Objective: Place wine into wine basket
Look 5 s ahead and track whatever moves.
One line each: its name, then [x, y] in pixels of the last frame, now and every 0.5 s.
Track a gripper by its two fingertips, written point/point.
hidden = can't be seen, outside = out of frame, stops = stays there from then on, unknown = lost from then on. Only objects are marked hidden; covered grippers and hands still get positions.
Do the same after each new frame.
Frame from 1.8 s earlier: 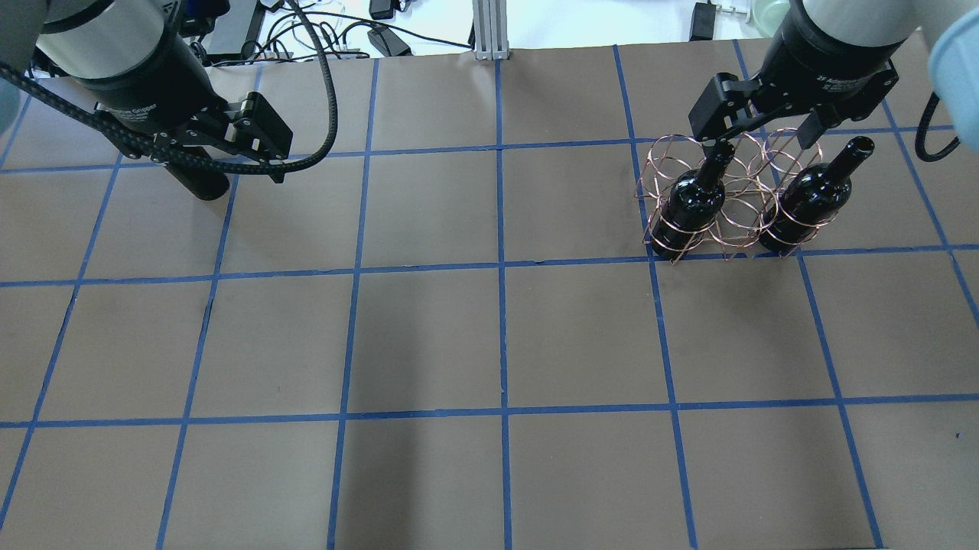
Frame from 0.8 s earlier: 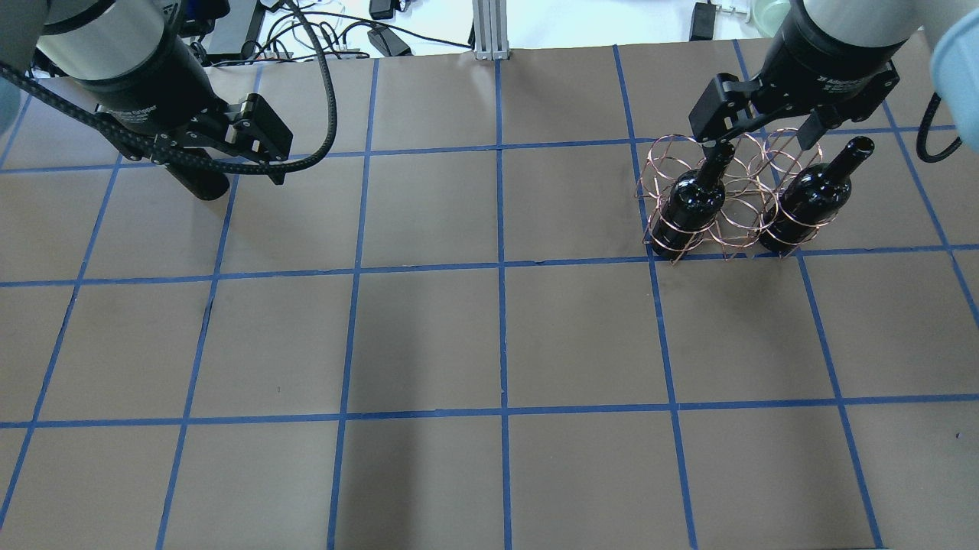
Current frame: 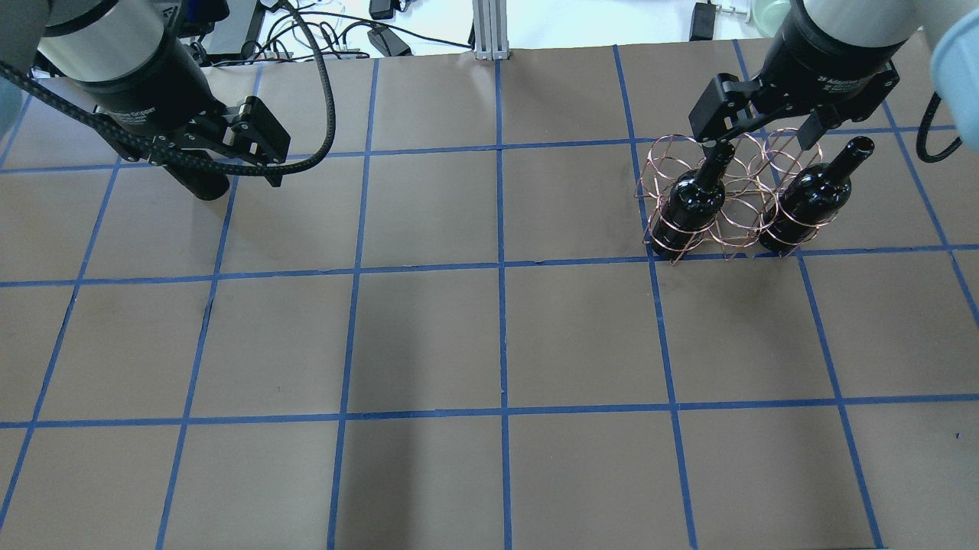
robot's left gripper: [191, 179]/[273, 180] [130, 162]/[208, 163] [51, 127]/[122, 130] [66, 108]/[130, 114] [84, 110]/[141, 115] [103, 107]/[156, 110] [118, 111]/[158, 114] [122, 105]/[153, 107] [125, 105]/[154, 107] [134, 114]/[152, 115] [141, 100]/[160, 101]

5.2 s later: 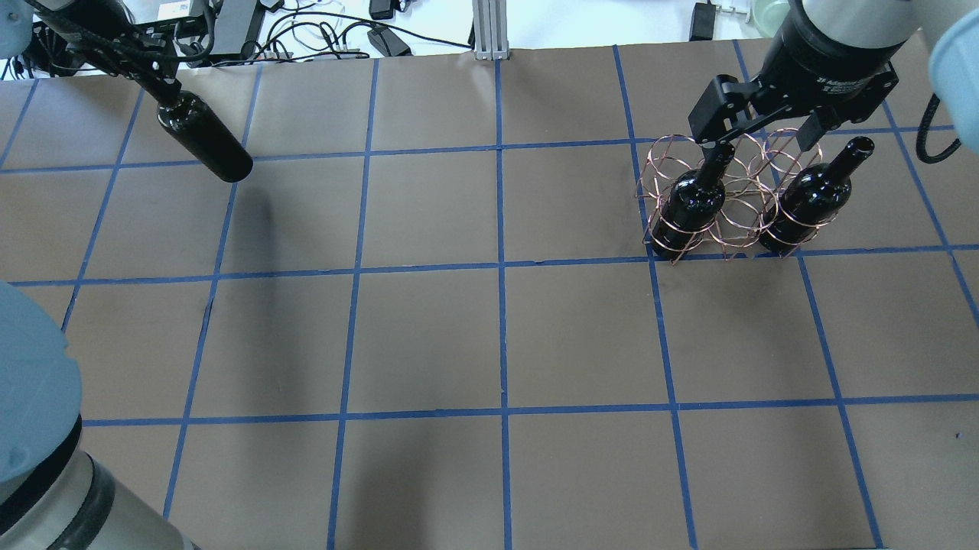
dark wine bottle: [202, 133] [285, 138] [367, 175] [428, 219] [461, 253] [462, 270] stops
robot's left gripper: [154, 90]/[174, 90] [237, 91]/[258, 89] [337, 131]/[360, 129] [414, 186]/[437, 185] [437, 216]/[461, 216] [439, 232]/[462, 233] [441, 236]/[463, 237] [416, 225]/[479, 224] [347, 153]/[419, 144] [227, 113]/[303, 101] [143, 119]/[220, 112]
robot's right gripper: [712, 151]/[801, 140] [712, 151]/[801, 141] [712, 152]/[800, 142] [711, 157]/[799, 147] [711, 158]/[799, 148] [712, 158]/[799, 148] [712, 158]/[800, 148] [712, 157]/[800, 147] [712, 149]/[801, 139] [645, 130]/[734, 127] [487, 148]/[567, 153]

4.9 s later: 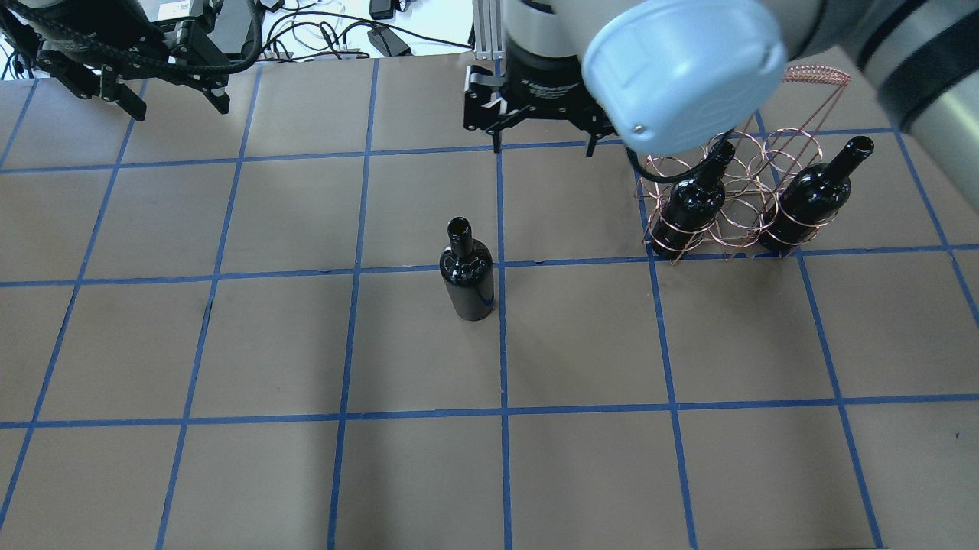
dark wine bottle: [467, 273] [467, 273] [467, 273] [467, 273] [466, 271] [478, 257] [667, 255] [748, 201] [796, 146] [784, 142] [778, 153]
robot's left gripper: [149, 114]/[226, 107] [144, 134]/[222, 128] [148, 149]/[225, 143] [152, 156]/[230, 150] [155, 156]/[232, 150] [157, 160]/[234, 154] [165, 162]/[241, 156] [189, 159]/[266, 156] [207, 165]/[285, 160] [216, 169]/[294, 163] [216, 170]/[294, 164]
robot's right gripper: [514, 140]/[595, 144] [437, 181]/[508, 187] [437, 223]/[502, 228] [449, 229]/[495, 233] [461, 224]/[484, 226] [506, 201]/[531, 202] [674, 198]/[701, 193] [820, 153]/[850, 146] [829, 74]/[858, 67] [818, 75]/[845, 68] [803, 90]/[829, 84]

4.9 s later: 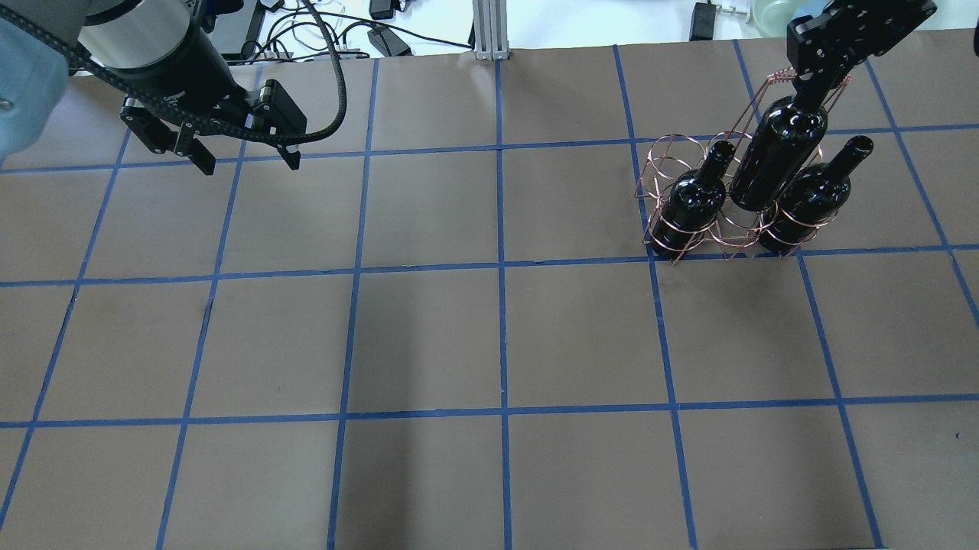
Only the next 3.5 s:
dark wine bottle: [780, 150] [772, 165] [763, 180] [755, 193] stops
robot's right gripper: [807, 86]/[833, 80] [793, 104]/[818, 98] [785, 120]/[809, 115] [783, 114]/[825, 104] [799, 97]/[885, 77] [744, 112]/[839, 101] [682, 136]/[772, 129] [680, 148]/[769, 143]

